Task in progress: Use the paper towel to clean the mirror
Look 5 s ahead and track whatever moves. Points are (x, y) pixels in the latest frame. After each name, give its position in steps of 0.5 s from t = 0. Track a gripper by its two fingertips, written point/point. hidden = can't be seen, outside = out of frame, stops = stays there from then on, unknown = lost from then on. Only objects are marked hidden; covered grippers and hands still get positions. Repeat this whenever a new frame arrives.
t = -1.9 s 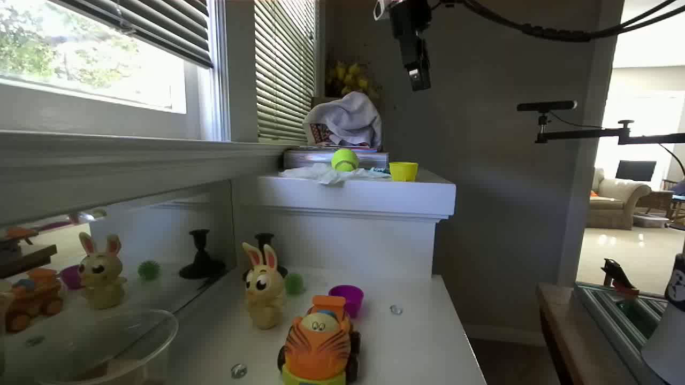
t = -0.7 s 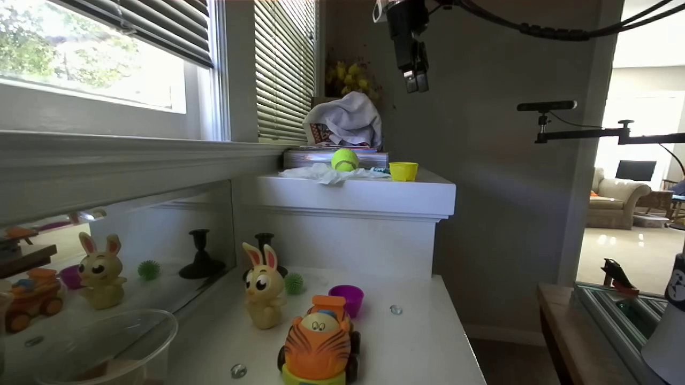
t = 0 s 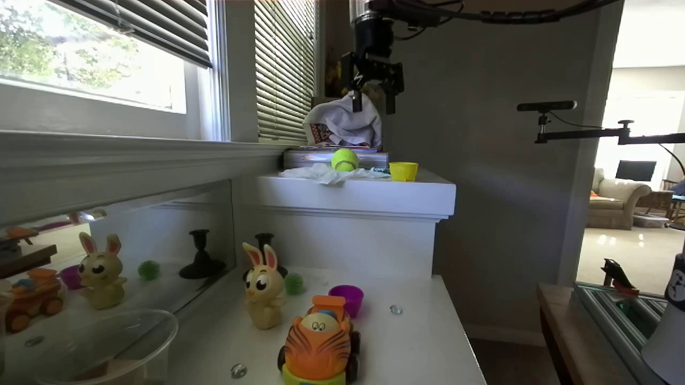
gripper: (390, 114)/(359, 113) (384, 127)/(348, 128) (371, 146)/(336, 142) (373, 156)/(340, 150) (379, 157)/(349, 151) (378, 158)/(353, 154) (378, 161)/(355, 157) (376, 165)/(352, 163) (374, 174)/(350, 174) (368, 177)/(355, 178) (360, 176)/(359, 176)

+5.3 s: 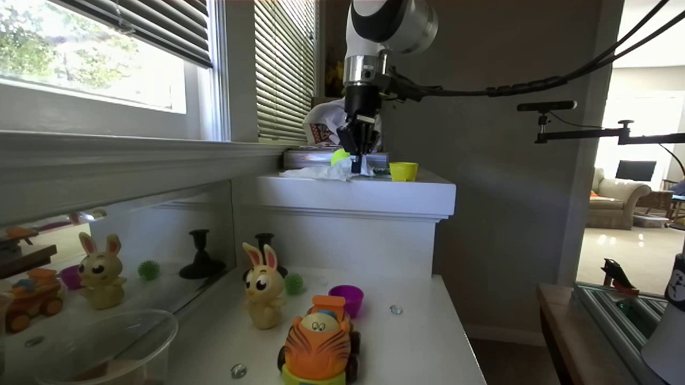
white paper towel: (331, 169) (331, 160) (328, 151) (319, 142) (309, 132) (288, 139) (272, 200) (260, 235) (250, 245) (243, 233) (239, 219)
gripper: (358, 172)/(357, 172) (353, 155)/(353, 155) (351, 142)/(350, 142) (347, 126)/(347, 126) (333, 111)/(333, 111) (308, 113)/(308, 112) (292, 172)/(291, 172) (285, 211)/(285, 211) (268, 217)/(268, 217) (250, 200)/(250, 200) (248, 190)/(248, 190)

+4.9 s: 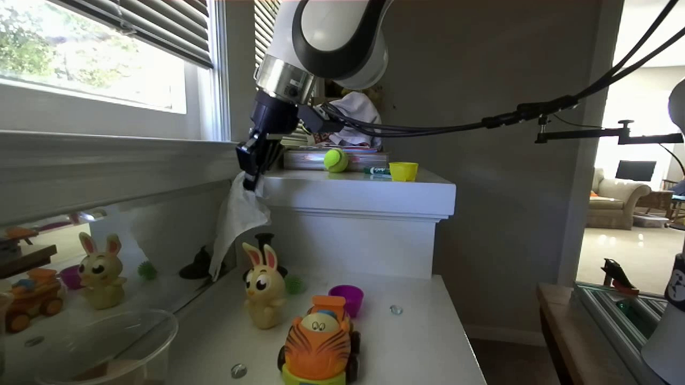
white paper towel: (239, 217) (238, 229) (234, 235) (220, 244) (204, 253) (217, 241) (218, 237) (202, 252) (203, 251) (227, 232) (222, 235)
gripper: (249, 190)/(249, 191) (247, 203)/(247, 203) (241, 211)/(241, 211) (231, 218)/(231, 218) (211, 219)/(211, 219) (225, 209)/(225, 209) (228, 205)/(227, 205) (190, 221)/(189, 221) (195, 219)/(194, 219) (237, 203)/(236, 203) (214, 205)/(214, 205)

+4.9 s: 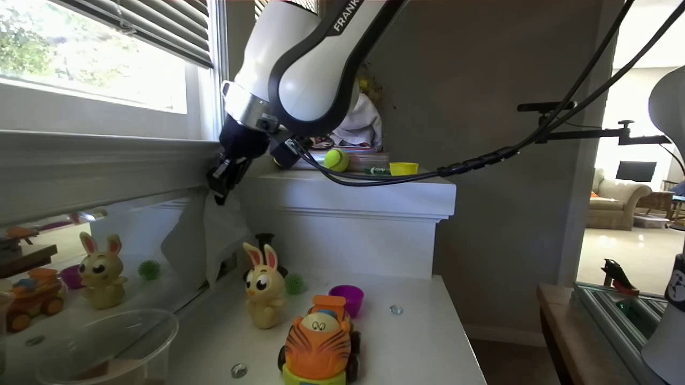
white paper towel: (225, 232) (202, 251) (194, 254) (220, 234) (223, 230) (206, 243) (203, 244) (218, 234) (228, 224) (239, 203) (262, 166)
gripper: (218, 204)/(218, 204) (191, 219)/(191, 219) (185, 220)/(185, 221) (230, 201)/(229, 202) (221, 199)/(221, 199) (199, 208)/(198, 208) (193, 211)/(192, 211) (220, 200)/(220, 200) (234, 201)/(234, 202) (253, 173)/(253, 173) (275, 122)/(275, 122)

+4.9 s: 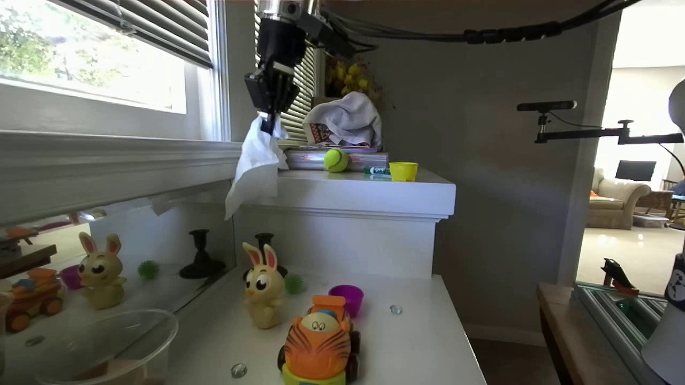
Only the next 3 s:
white paper towel: (256, 167) (278, 162) (300, 158) (307, 163) (307, 168) (310, 174) (310, 175)
gripper: (269, 133)/(269, 133) (301, 111)/(301, 111) (320, 128)/(320, 128) (323, 154)/(322, 154) (329, 167)/(324, 168) (335, 130)/(313, 128) (327, 100)/(292, 88)

